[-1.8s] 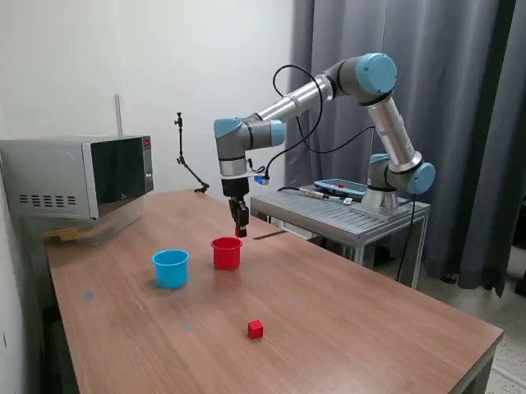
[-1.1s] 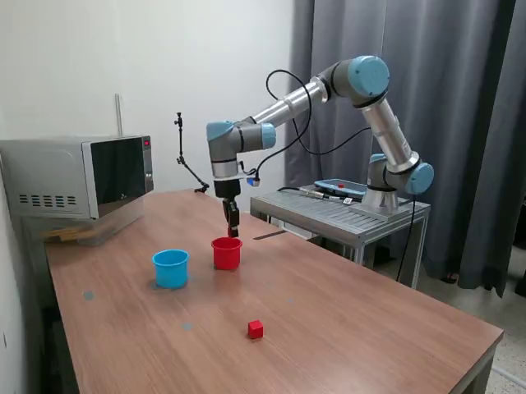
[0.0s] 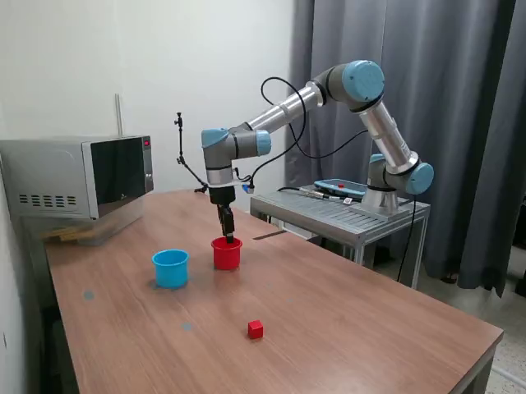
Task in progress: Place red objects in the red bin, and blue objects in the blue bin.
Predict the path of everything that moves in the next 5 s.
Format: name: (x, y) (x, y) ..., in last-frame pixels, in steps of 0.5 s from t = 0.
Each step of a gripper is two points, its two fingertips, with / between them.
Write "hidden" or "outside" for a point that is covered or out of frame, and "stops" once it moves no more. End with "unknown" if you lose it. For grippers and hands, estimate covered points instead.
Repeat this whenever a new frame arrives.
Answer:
gripper: (227, 236)/(230, 242) (226, 232)/(232, 242) (235, 233)/(245, 244) (251, 229)/(264, 240) (264, 236)/(282, 248) (262, 256)/(284, 270) (254, 281)/(275, 296) (254, 295)/(275, 311) (255, 302)/(276, 319) (254, 310)/(276, 327) (253, 318)/(276, 336)

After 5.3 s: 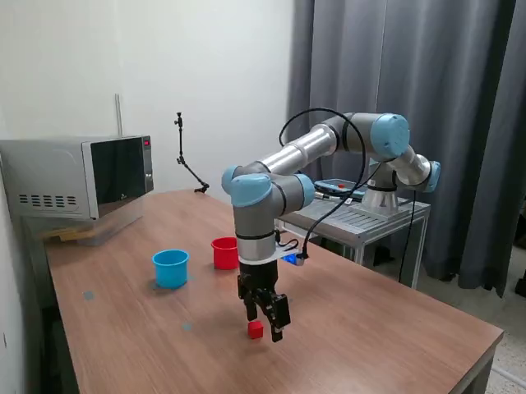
red cube: (256, 329) (256, 329) (256, 329) (257, 321) (258, 313) (262, 288) (261, 250) (249, 234) (242, 227) (238, 227) (230, 225)
gripper: (254, 320)/(278, 339) (251, 321)/(272, 342) (252, 321)/(272, 343) (261, 336)/(261, 336) (261, 329)/(261, 329) (266, 289)/(266, 289) (266, 254)/(266, 254) (251, 236)/(251, 236) (242, 231)/(242, 231) (241, 232)/(241, 232) (231, 229)/(231, 229)

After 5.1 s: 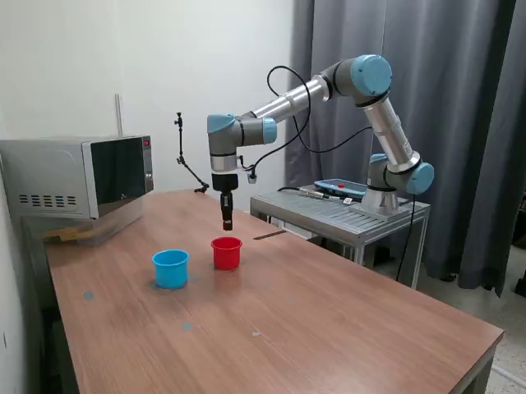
gripper: (229, 228)/(229, 228) (227, 229)/(227, 229) (230, 232)/(230, 232) (230, 232)/(230, 232) (229, 222)/(229, 233) (238, 197)/(247, 204) (264, 154)/(284, 157) (288, 127)/(313, 128) (314, 118)/(340, 118) (334, 119)/(362, 120) (340, 124)/(368, 124)

